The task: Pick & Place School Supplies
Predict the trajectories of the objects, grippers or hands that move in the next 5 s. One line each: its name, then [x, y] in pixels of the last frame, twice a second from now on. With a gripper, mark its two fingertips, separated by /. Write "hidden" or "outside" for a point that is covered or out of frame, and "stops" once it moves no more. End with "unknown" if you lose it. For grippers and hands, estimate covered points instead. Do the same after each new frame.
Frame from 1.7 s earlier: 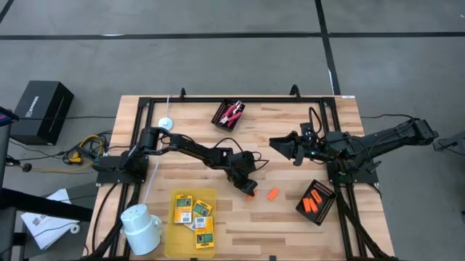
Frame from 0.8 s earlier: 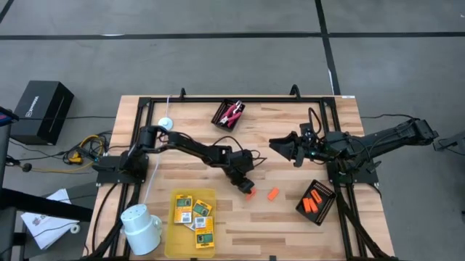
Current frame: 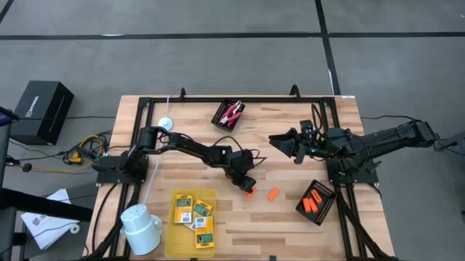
orange eraser: [250, 193] [250, 193] [250, 193] [250, 193] [250, 192] [250, 191] [249, 188] [250, 187] [250, 189] [253, 183] [264, 175]
robot's left gripper: [247, 191]/[251, 193] [249, 181]/[253, 183] [249, 193]/[251, 196] [249, 191]/[252, 194] [249, 192]/[252, 194] [249, 191]/[252, 194] [242, 191]/[245, 193] [244, 190]/[247, 192] [246, 191]/[246, 191] [250, 184]/[250, 185] [261, 177]/[261, 177]

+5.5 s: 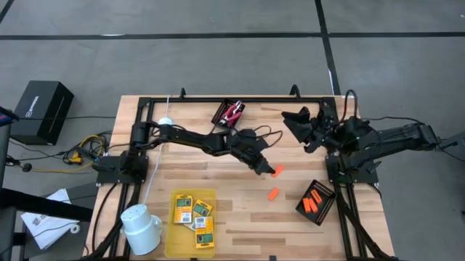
orange eraser: [277, 170] [295, 182] [303, 186] [298, 176] [281, 143] [264, 119] [266, 125] [267, 127] [269, 125] [271, 123] [272, 121]
robot's left gripper: [274, 173]/[274, 173] [292, 185]/[292, 185] [299, 188]/[300, 189] [296, 181]/[296, 181] [278, 141]/[278, 141] [255, 114]/[255, 114] [262, 129]/[262, 129] [263, 128]/[263, 129] [262, 122]/[262, 122] [264, 121]/[263, 121] [267, 123]/[267, 123]
robot's right gripper: [284, 120]/[282, 114] [291, 115]/[289, 108] [290, 116]/[288, 109] [292, 114]/[291, 107] [311, 102]/[312, 95] [302, 113]/[303, 107] [278, 119]/[278, 113] [271, 120]/[270, 113] [274, 124]/[272, 116] [273, 123]/[271, 114] [271, 119]/[269, 112]

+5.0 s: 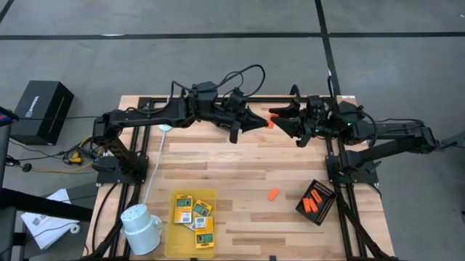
orange eraser: [272, 120] [275, 116] [277, 113] [284, 118] [297, 137] [309, 168] [315, 187] [314, 193] [312, 194] hidden [313, 197]
robot's left gripper: [267, 123]/[267, 123] [267, 120]/[267, 120] [267, 119]/[267, 119] [266, 112]/[266, 116] [257, 141]/[257, 144] [248, 167]/[249, 171] [250, 163]/[251, 167] stops
robot's right gripper: [271, 118]/[269, 111] [269, 116]/[269, 114] [269, 114]/[269, 113] [286, 102]/[286, 101] [292, 128]/[292, 128] [306, 167]/[306, 167] [317, 191]/[317, 191] [317, 197]/[317, 196] [305, 199]/[310, 196] [292, 188]/[292, 188] [275, 194]/[275, 194]

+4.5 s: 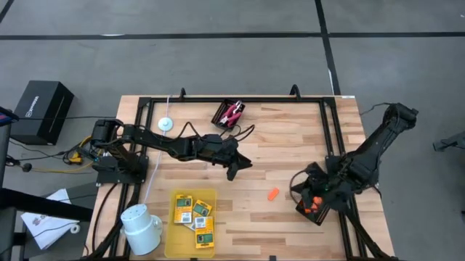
robot's left gripper: [251, 161]/[252, 165] [252, 162]/[252, 165] [250, 160]/[252, 163] [248, 160]/[249, 163] [241, 162]/[242, 165] stops
robot's right gripper: [292, 188]/[292, 188] [275, 194]/[275, 194] [273, 196]/[273, 196] [278, 195]/[278, 195] [275, 194]/[275, 194] [275, 194]/[275, 194] [276, 194]/[276, 194] [272, 194]/[272, 194] [273, 194]/[273, 194] [278, 196]/[278, 196] [281, 200]/[281, 200]

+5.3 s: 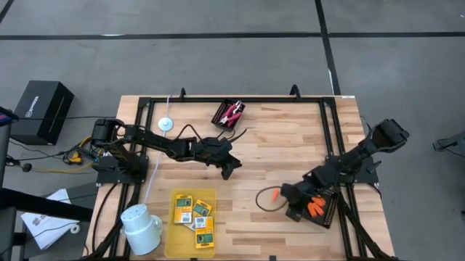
orange eraser: [275, 194] [275, 194] [275, 194] [275, 194] hidden hidden hidden hidden hidden [302, 171] hidden
robot's right gripper: [290, 214]/[290, 214] [282, 191]/[282, 191] [289, 183]/[288, 174] [285, 187]/[279, 180] [278, 196]/[271, 190] [277, 196]/[270, 191] [278, 198]/[272, 194] [274, 193]/[273, 193] [279, 180]/[279, 179] [310, 177]/[310, 176] [324, 204]/[325, 203]

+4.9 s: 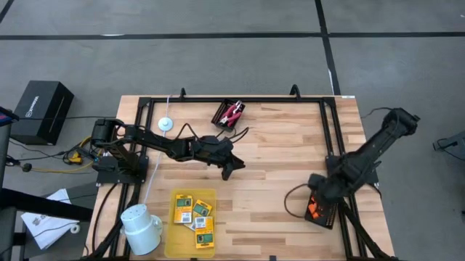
robot's left gripper: [244, 163]/[245, 166] [245, 164]/[245, 167] [245, 164]/[245, 167] [238, 142]/[237, 146] [142, 103]/[138, 108] [139, 128]/[135, 134] [147, 106]/[147, 111] [163, 125]/[163, 129] [175, 135]/[175, 139] [182, 143]/[182, 146] [183, 144]/[183, 147]
robot's right gripper: [323, 199]/[323, 198] [320, 205]/[321, 204] [315, 208]/[319, 203] [305, 206]/[310, 199] [309, 171]/[307, 162] [358, 170]/[346, 154] [348, 152]/[339, 139] [330, 157]/[323, 146] [324, 154]/[320, 144] [303, 163]/[302, 155] [297, 168]/[294, 160]

